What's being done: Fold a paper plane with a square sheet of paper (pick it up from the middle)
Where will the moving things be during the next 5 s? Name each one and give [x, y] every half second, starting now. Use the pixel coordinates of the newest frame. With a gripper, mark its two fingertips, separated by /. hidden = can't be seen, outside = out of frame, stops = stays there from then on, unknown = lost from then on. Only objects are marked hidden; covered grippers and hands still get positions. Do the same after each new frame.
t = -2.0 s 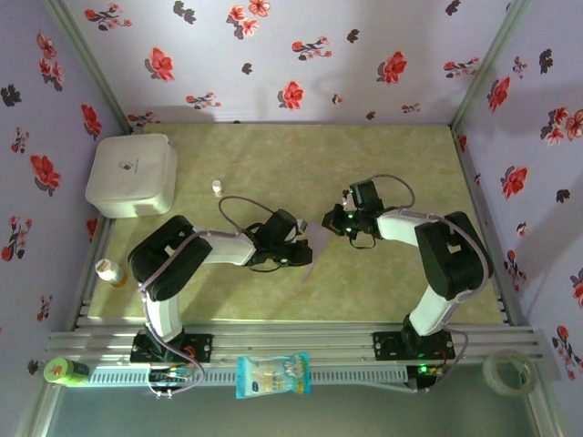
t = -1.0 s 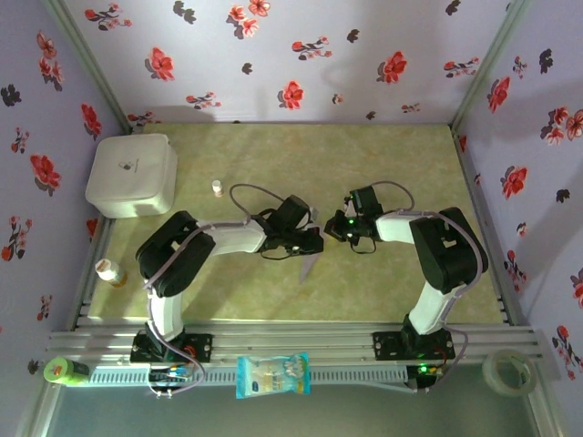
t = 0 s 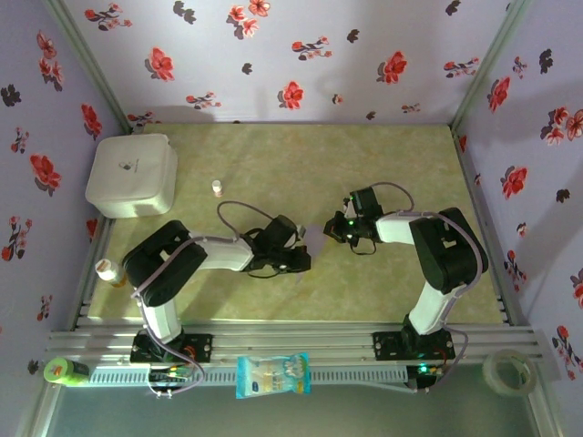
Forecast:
robot's left gripper: [310, 267]/[310, 267] [301, 278]/[301, 278] [291, 288]/[291, 288] [296, 261]/[296, 261] [310, 251]/[310, 251] [312, 252]/[312, 252] [312, 252]/[313, 252] [313, 252]/[313, 252] [314, 254]/[314, 253] [300, 245]/[302, 245] [299, 258]/[301, 258]
robot's right gripper: [326, 232]/[326, 233] [325, 233]/[325, 234] [325, 233]/[325, 233] [325, 233]/[325, 233] [325, 233]/[325, 233] [325, 233]/[325, 233] [322, 227]/[322, 227] [334, 225]/[334, 225] [339, 222]/[340, 223] [329, 237]/[331, 238] [328, 237]/[330, 238]

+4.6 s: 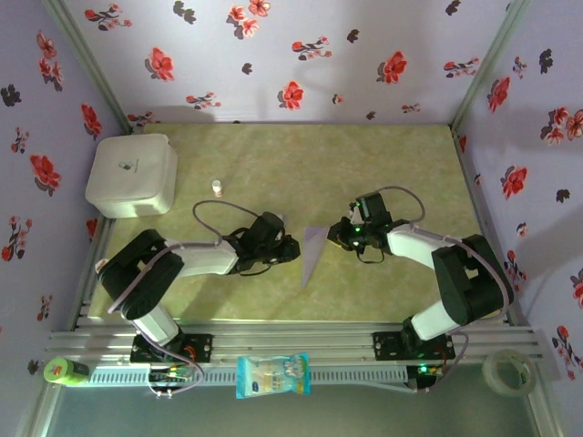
robot's left gripper: [296, 250]/[299, 250] [300, 258]/[301, 258] [301, 259]/[304, 259] [303, 258]/[306, 257] [302, 258]/[306, 257] [301, 257]/[307, 256] [301, 256]/[307, 254] [299, 250]/[304, 248] [303, 253]/[310, 251] [307, 259]/[313, 257] [309, 264]/[314, 263]

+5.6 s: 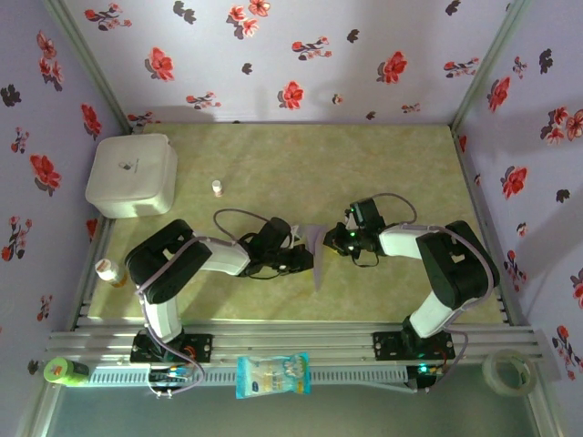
purple folded paper: [314, 249] [300, 241] [291, 241] [292, 246] [293, 248] [295, 248] [295, 248] [297, 240] [300, 232] stops
robot's left gripper: [315, 265]/[316, 264] [302, 248]/[302, 248] [289, 255]/[289, 255] [290, 257]/[290, 257] [290, 257]/[290, 257] [291, 259]/[293, 259] [292, 261]/[294, 261] [293, 255]/[295, 255] [294, 247]/[299, 247] stops
robot's right gripper: [324, 244]/[326, 245] [324, 239]/[329, 242] [311, 232]/[317, 237] [298, 234]/[303, 239] [304, 243]/[305, 244] [305, 244]/[306, 244] [305, 243]/[307, 245] [327, 229]/[334, 235] [340, 232]/[348, 238] stops

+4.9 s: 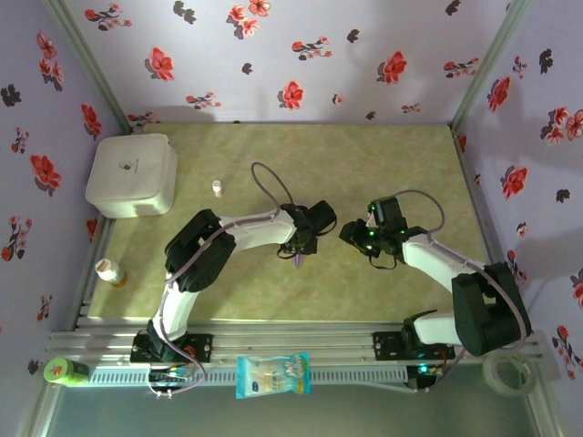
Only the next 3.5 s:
robot's left gripper: [294, 246]/[302, 247] [294, 246]/[303, 246] [293, 237]/[305, 236] [275, 218]/[289, 217] [182, 219]/[210, 211] [156, 206]/[186, 201] stops
robot's right gripper: [342, 236]/[350, 241] [342, 236]/[350, 241] [348, 227]/[357, 233] [377, 204]/[396, 211] [406, 207]/[432, 213] [393, 204]/[423, 210] [392, 199]/[423, 205] [393, 199]/[423, 205]

